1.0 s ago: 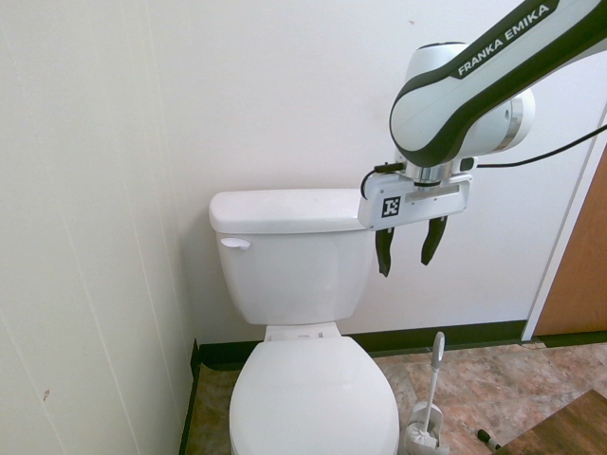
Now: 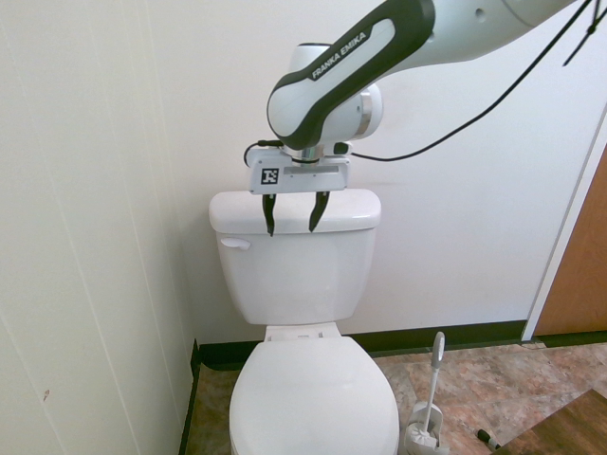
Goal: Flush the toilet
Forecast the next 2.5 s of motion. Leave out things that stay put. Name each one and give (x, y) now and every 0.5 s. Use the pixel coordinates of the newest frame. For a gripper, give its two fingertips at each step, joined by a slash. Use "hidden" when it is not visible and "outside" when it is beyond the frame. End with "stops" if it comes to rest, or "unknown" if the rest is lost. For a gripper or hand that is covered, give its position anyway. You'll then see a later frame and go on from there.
robot gripper: (271, 235)/(311, 231) (245, 226)/(278, 223) (234, 229)/(255, 227) (231, 234)/(238, 233) (230, 238)/(232, 238) (231, 244)/(233, 244)

